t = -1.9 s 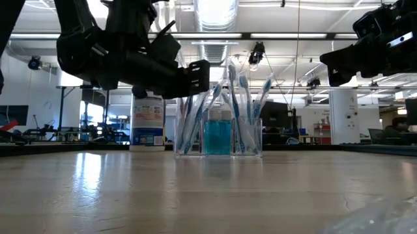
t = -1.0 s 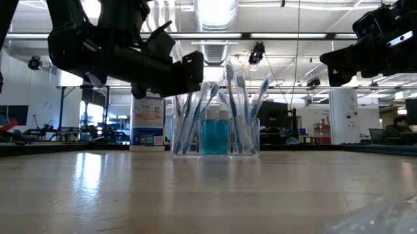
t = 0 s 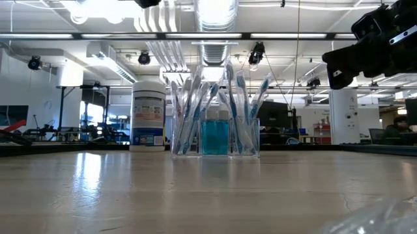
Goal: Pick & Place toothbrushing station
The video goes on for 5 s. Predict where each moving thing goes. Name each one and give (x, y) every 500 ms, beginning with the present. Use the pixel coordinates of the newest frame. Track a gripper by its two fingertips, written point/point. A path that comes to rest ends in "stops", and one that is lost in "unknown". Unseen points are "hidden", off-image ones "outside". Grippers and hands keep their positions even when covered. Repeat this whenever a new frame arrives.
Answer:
wrapped purple toothbrush: (391, 222) (391, 222) (366, 205) (341, 187) (340, 180) (343, 176) (332, 148) (322, 48) (284, 34) (246, 20) (217, 10)
robot's left gripper: outside (349, 3)/outside outside (310, 192)/(353, 208) (322, 134)/(353, 134) (337, 169)/(374, 179) (337, 180)/(339, 181) (274, 36)/(276, 35) (204, 1)/outside outside outside
robot's right gripper: (324, 56)/(324, 57) (336, 54)/(335, 54) (336, 53)/(335, 54) (334, 52)/(333, 53) (334, 50)/(333, 50) (333, 49)/(332, 50) (331, 50)/(330, 51) (338, 46)/(337, 46) (351, 6)/(338, 14) outside outside

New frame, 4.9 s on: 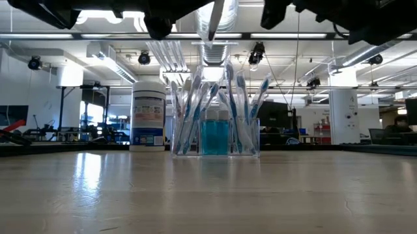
wrapped purple toothbrush: (216, 9) (222, 12) (232, 17) (252, 33) (253, 62) (248, 88) (246, 108) stops
robot's left gripper: outside outside (221, 4)/(221, 2) outside outside outside outside (143, 3)/(142, 1) (142, 9)/(142, 9) (137, 25)/(137, 25) (120, 49)/(120, 49)
robot's right gripper: outside outside outside (249, 19)/(249, 20) (245, 55)/(245, 55) (237, 90)/(237, 91) (238, 104)/(238, 104) (245, 90)/(246, 93) (261, 55)/(259, 63) (296, 41)/(296, 42) (310, 50)/(310, 50)

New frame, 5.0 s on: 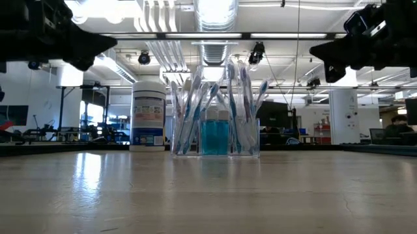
robot's left gripper: (120, 49)/(120, 49) (108, 57)/(108, 57) (108, 66)/(108, 66) (107, 67)/(107, 67) (106, 67)/(106, 67) (106, 68)/(105, 68) (106, 71)/(106, 71) (107, 69)/(106, 68) stops
robot's right gripper: (310, 50)/(310, 50) (316, 53)/(316, 54) (324, 58)/(324, 59) (328, 60)/(328, 60) (337, 57)/(337, 57) (340, 52)/(339, 52) (342, 46)/(342, 46) stops

